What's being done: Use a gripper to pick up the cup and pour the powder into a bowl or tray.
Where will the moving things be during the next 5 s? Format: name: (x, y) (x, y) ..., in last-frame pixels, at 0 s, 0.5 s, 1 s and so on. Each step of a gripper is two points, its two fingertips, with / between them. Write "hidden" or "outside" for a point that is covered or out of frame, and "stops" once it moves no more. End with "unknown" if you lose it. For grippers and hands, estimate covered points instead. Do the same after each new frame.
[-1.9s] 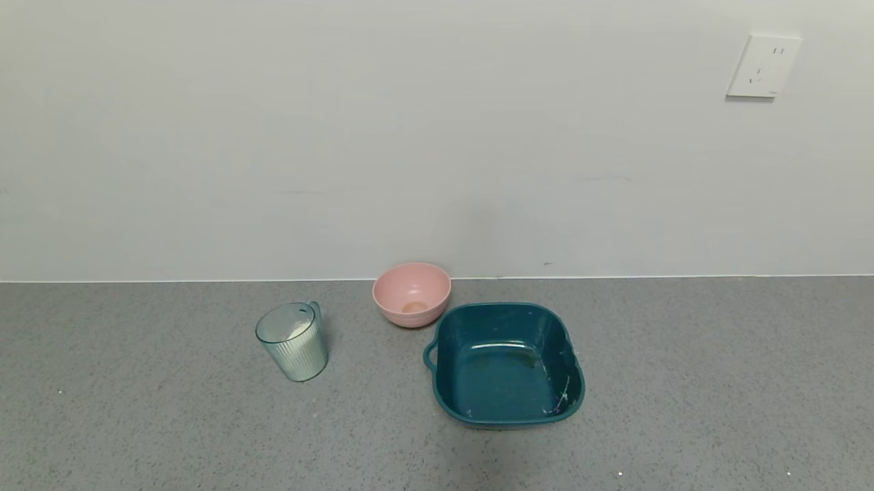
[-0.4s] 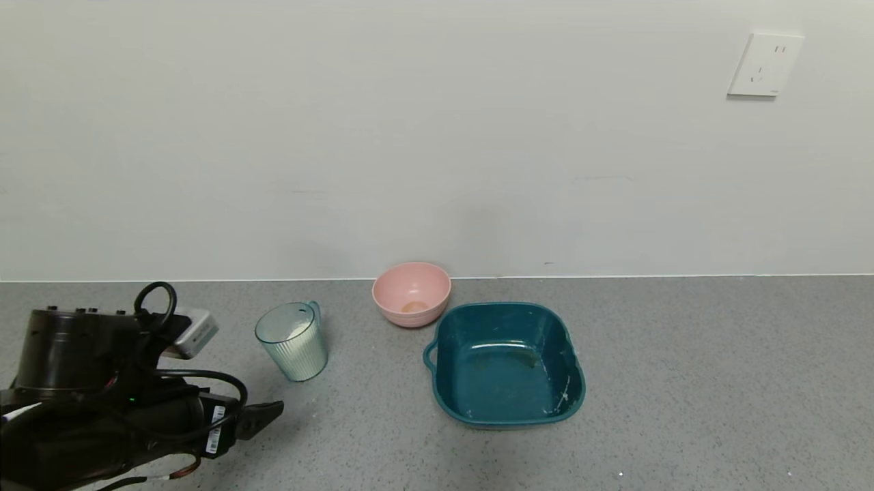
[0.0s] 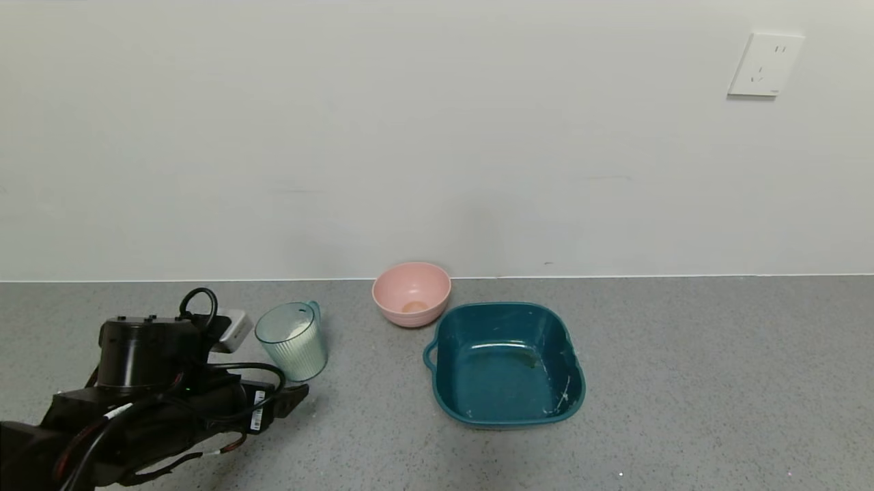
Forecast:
translucent ribbed cup: (294, 341) (294, 341) (294, 341) (294, 341) (294, 341) (296, 340) (297, 340) (299, 340) (299, 337) (297, 330) (304, 298)
white powder: (296, 349) (296, 349) (296, 349) (296, 349) (297, 349) (298, 348) (300, 348) (302, 348) (302, 345) (300, 338) (306, 308)
robot's left gripper: (233, 378)/(299, 386) (251, 373)/(313, 377) (261, 353)/(321, 355) (268, 367)/(326, 368) (272, 361)/(329, 361) (275, 343)/(331, 342) (276, 343)/(332, 338) (284, 344)/(326, 341) (284, 342)/(326, 339) (280, 333)/(323, 331) (283, 299)/(329, 301)

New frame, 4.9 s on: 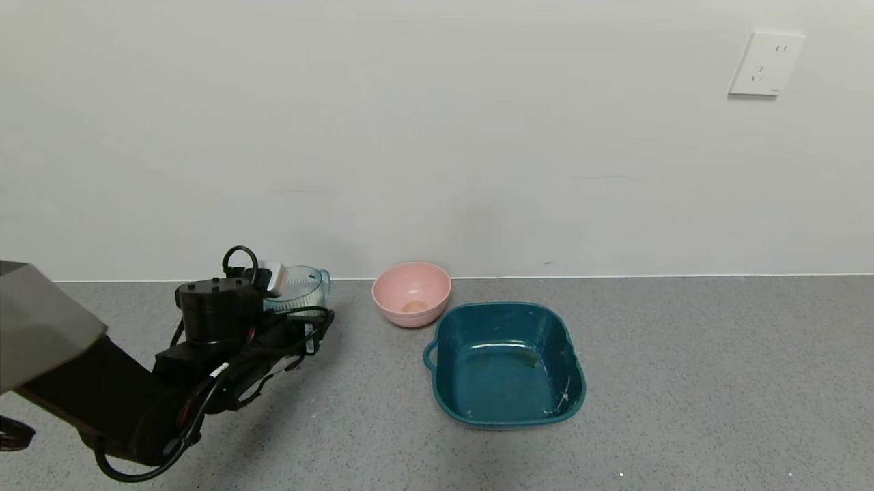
translucent ribbed cup: (300, 306) (327, 252) (370, 255) (403, 263) (428, 272) (442, 280) (441, 285) (447, 288) (454, 287) (461, 284) (466, 287)
white powder: (303, 315) (328, 263) (367, 265) (397, 270) (419, 278) (432, 285) (431, 289) (437, 291) (443, 290) (451, 288) (460, 291)
robot's left gripper: (281, 307)/(326, 309) (302, 254)/(352, 264) (341, 247)/(387, 274) (370, 249)/(407, 286) (398, 250)/(425, 293) (413, 254)/(431, 300) (414, 256)/(425, 302) (434, 254)/(438, 300) (438, 258)/(435, 304) (451, 247)/(442, 292) (459, 254)/(444, 298)

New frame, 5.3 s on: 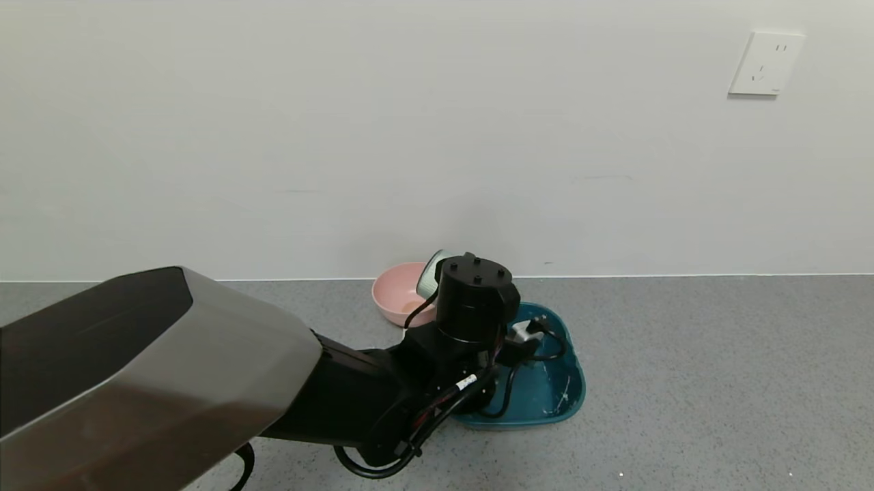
translucent ribbed cup: (468, 289) (472, 280) (472, 282) (470, 286) (467, 289) (464, 293) (444, 287) (421, 284) (386, 282) (349, 275) (317, 267)
white powder: (463, 293) (477, 296) (498, 343) (504, 360) (508, 372) (512, 384) stops
robot's left gripper: (463, 257)/(444, 299) (471, 247)/(449, 287) (472, 250)/(450, 290) (473, 250)/(449, 290) (467, 253)/(449, 293) (456, 264)/(449, 307) (434, 271)/(444, 316) (388, 265)/(415, 304) (353, 277)/(398, 302) (308, 268)/(360, 279) (275, 271)/(327, 270)

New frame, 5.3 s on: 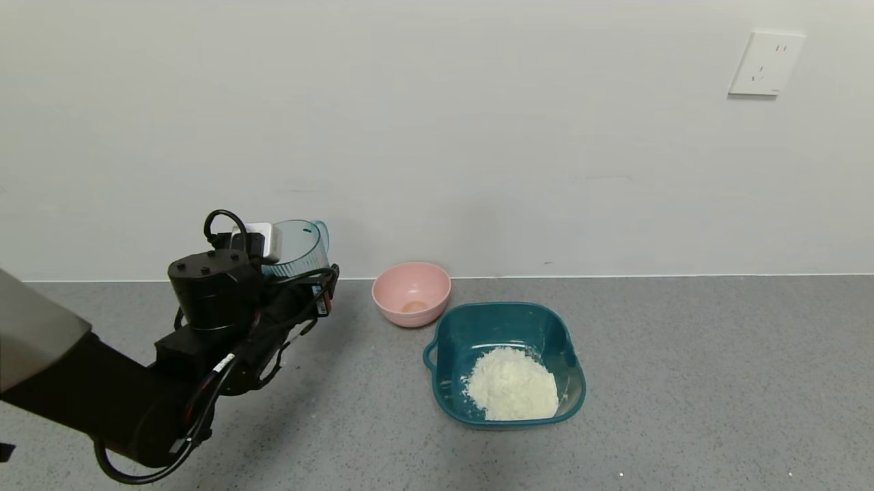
translucent ribbed cup: (299, 262) (305, 281) (312, 299) (316, 312) (318, 319) stops
robot's left gripper: (281, 272)/(330, 269) (296, 289)/(341, 282) (300, 305)/(342, 299) (300, 319)/(341, 312) (298, 324)/(344, 317) (293, 326)/(345, 318) (277, 315)/(337, 309) (222, 290)/(301, 288) (134, 298)/(227, 316) outside/(27, 428) outside

